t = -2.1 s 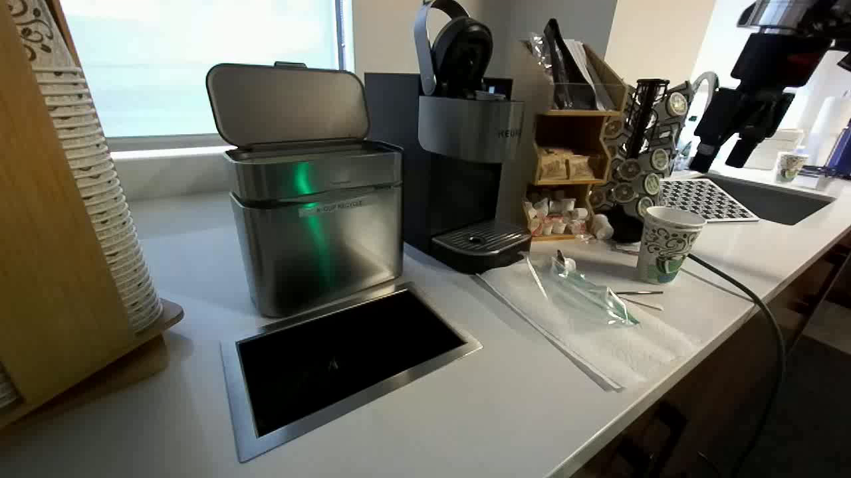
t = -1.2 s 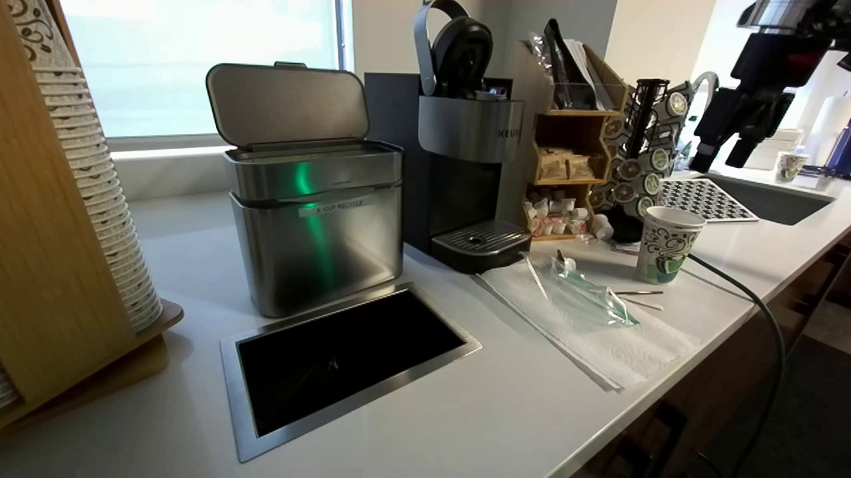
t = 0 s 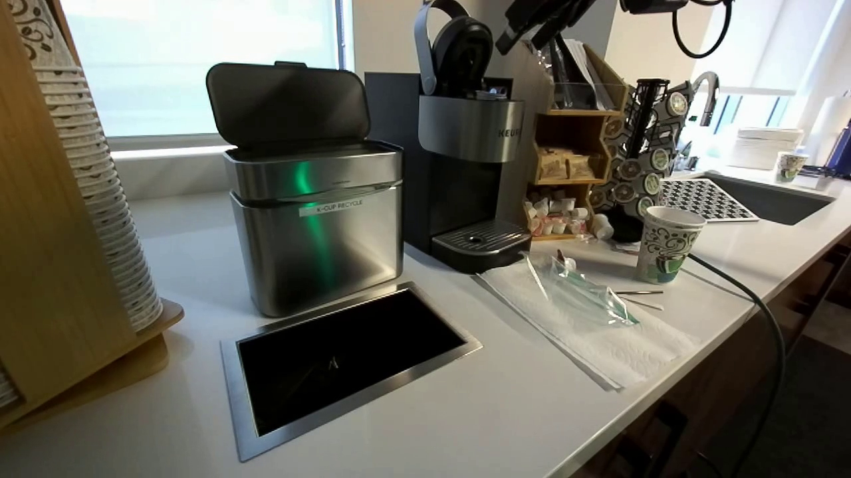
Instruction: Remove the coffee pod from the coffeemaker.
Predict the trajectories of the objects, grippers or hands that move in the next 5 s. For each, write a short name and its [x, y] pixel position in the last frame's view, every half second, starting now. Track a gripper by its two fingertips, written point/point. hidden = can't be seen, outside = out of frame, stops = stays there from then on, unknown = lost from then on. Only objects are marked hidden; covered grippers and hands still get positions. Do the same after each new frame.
gripper: [534, 45]/[502, 51] [533, 57]/[499, 60] [536, 73]/[499, 71] [511, 84]/[471, 79] [511, 86]/[472, 82] [505, 94]/[466, 91] [490, 93]/[468, 92] [472, 75]/[471, 75] [499, 60]/[483, 59] [525, 80]/[485, 82] [527, 87]/[485, 90]

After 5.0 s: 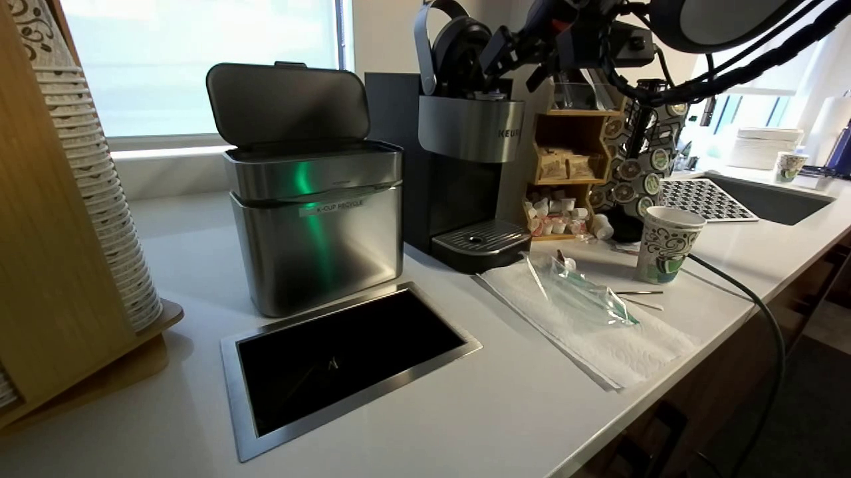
white coffee pod: [488, 105] [488, 105] [488, 105] [487, 101] [486, 88] [507, 64] [537, 36] [585, 74] [640, 138] [656, 175] [649, 200]
gripper: [527, 87]/[485, 90] [521, 89]/[484, 91] [516, 92]/[474, 95] [503, 96]/[475, 98] [497, 84]/[474, 87] [488, 52]/[464, 52] [526, 27]/[501, 21] outside [691, 115]/[660, 119] [660, 172]/[630, 175] [660, 183]/[630, 189]

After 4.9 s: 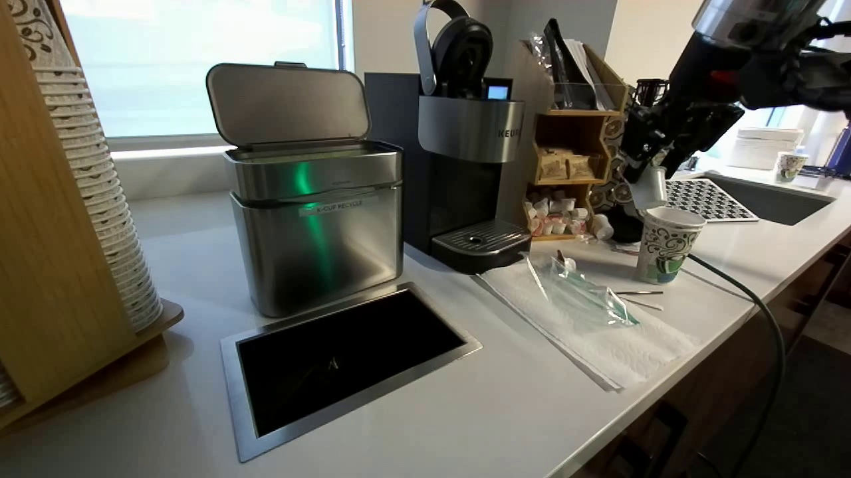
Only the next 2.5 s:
white coffee pod: [648, 190] [653, 227] [654, 242] [635, 253] [607, 266] [604, 278]
gripper: [660, 175]/[631, 180] [666, 211]/[635, 220] [667, 224]/[635, 235] [645, 238]/[616, 248] [615, 249]/[589, 258] [615, 254]/[576, 267]

